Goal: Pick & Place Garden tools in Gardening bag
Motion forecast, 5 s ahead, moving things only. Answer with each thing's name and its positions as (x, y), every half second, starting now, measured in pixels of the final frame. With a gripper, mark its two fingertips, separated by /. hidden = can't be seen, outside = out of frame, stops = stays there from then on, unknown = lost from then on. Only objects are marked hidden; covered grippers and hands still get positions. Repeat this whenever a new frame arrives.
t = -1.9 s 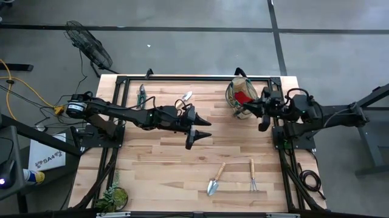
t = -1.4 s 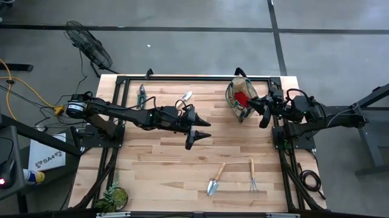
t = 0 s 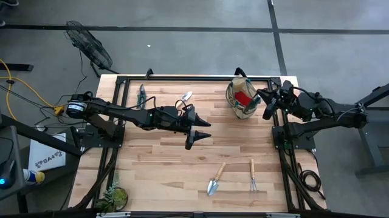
robot's left gripper: (211, 126)/(211, 136) (211, 126)/(211, 136) (211, 126)/(211, 136) (211, 126)/(211, 136) (211, 126)/(211, 136) (211, 128)/(211, 138) (211, 128)/(211, 138) (211, 131)/(210, 140) (211, 133)/(209, 142) stops
robot's right gripper: (256, 91)/(256, 91) (261, 88)/(261, 88) (264, 87)/(264, 87) (260, 90)/(260, 90) (256, 92)/(256, 92) (258, 90)/(258, 90) (255, 95)/(255, 95) (252, 92)/(252, 92) (248, 89)/(248, 89) (243, 94)/(243, 94) (244, 95)/(244, 95)

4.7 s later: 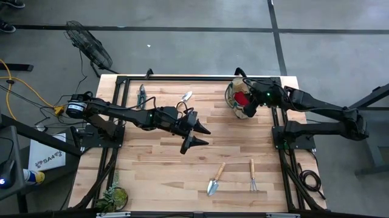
robot's left gripper: (211, 134)/(209, 144) (210, 132)/(208, 142) (209, 127)/(207, 137) (207, 116)/(207, 126) (206, 99)/(208, 105) (212, 95)/(215, 96) (223, 91)/(227, 91) (223, 91)/(228, 91) (225, 90)/(230, 90) (226, 92)/(231, 92) (227, 94)/(232, 95)
robot's right gripper: (243, 96)/(243, 96) (244, 96)/(244, 96) (243, 95)/(247, 92) (245, 100)/(249, 97) (246, 102)/(250, 100) (246, 97)/(250, 96) stops

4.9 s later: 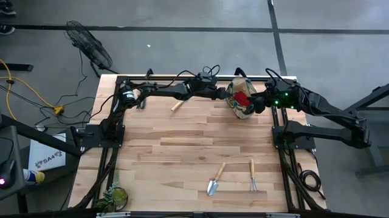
patterned gardening bag: (241, 97) (242, 97) (242, 97) (241, 99) (238, 104) (231, 110) (228, 112) (228, 118) (228, 122) stops
robot's left gripper: (227, 94)/(231, 94) (227, 95)/(231, 95) (228, 95)/(229, 96) (229, 100)/(229, 100) (224, 107)/(224, 107) (212, 107)/(213, 107) (212, 113)/(212, 113) (213, 123)/(213, 123) (213, 124)/(213, 124) stops
robot's right gripper: (246, 98)/(250, 95) (246, 98)/(250, 95) (247, 99)/(251, 96) (247, 99)/(251, 97) (249, 103)/(254, 101) (249, 102)/(254, 101) (245, 112)/(250, 111) (242, 118)/(248, 117) (238, 127)/(244, 126) (239, 128)/(245, 127) (242, 125)/(242, 125)

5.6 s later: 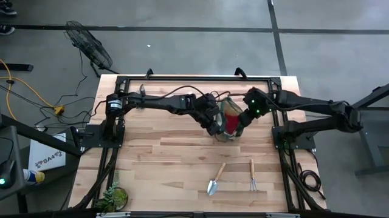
patterned gardening bag: (229, 119) (225, 114) (224, 116) (222, 117) (221, 117) (221, 117) (223, 117) (222, 118) (220, 119) stops
robot's left gripper: (219, 133)/(219, 133) (221, 134)/(221, 134) (220, 134)/(221, 135) (213, 130)/(215, 132) (211, 111)/(211, 116) (214, 104)/(212, 111) (212, 105)/(210, 112) (209, 113)/(206, 119) (203, 114)/(200, 119) (198, 121)/(198, 121) (199, 119)/(198, 122)
robot's right gripper: (242, 116)/(242, 116) (238, 106)/(238, 106) (233, 110)/(233, 110) (233, 109)/(233, 109) (233, 109)/(233, 109) (232, 110)/(233, 109) (235, 106)/(237, 102) (240, 105)/(242, 101) (243, 108)/(246, 104) stops

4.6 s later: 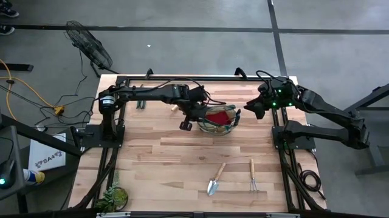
narrow wooden-handled trowel: (182, 101) (182, 101) (182, 101) (182, 101) (182, 101) (182, 101) (182, 101) (182, 101) (182, 101) (186, 104) (192, 99)
robot's left gripper: (198, 121)/(198, 121) (199, 116)/(198, 121) (193, 101)/(192, 107) (174, 98)/(177, 103) (171, 99)/(175, 104) (172, 104)/(176, 108) (170, 106)/(174, 111) (171, 107)/(175, 111) (172, 108)/(174, 111) (173, 114)/(174, 116) (180, 108)/(181, 109)
robot's right gripper: (243, 107)/(246, 104) (243, 107)/(246, 104) (243, 107)/(246, 104) (243, 106)/(246, 103) (243, 106)/(246, 103) (243, 106)/(246, 103) (244, 106)/(246, 103) (244, 105)/(247, 102) (244, 105)/(247, 102) (244, 105)/(246, 102) (236, 102)/(237, 97)

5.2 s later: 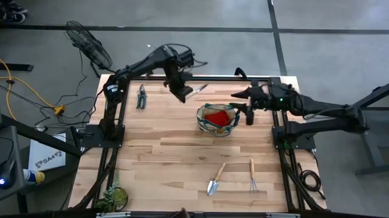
narrow wooden-handled trowel: (196, 92) (202, 88) (206, 87) (210, 91) (214, 94) (216, 95) (216, 94) (217, 95) (217, 95) (218, 97) (222, 100)
robot's left gripper: (182, 102)/(184, 102) (190, 99)/(190, 99) (194, 98)/(195, 97) (197, 102)/(198, 102) (201, 108)/(202, 107) (203, 105)/(204, 105) (203, 105)/(204, 105) (204, 106)/(205, 105) (205, 105)/(206, 104) (203, 102)/(205, 102) (191, 90)/(192, 93)
robot's right gripper: (229, 103)/(230, 96) (212, 101)/(215, 93) (206, 101)/(209, 94) (202, 99)/(205, 93) (202, 100)/(204, 95) (203, 102)/(204, 99) (204, 101)/(205, 99) (204, 100)/(205, 98) (204, 100)/(205, 97) (206, 100)/(207, 98) (215, 96)/(217, 94)

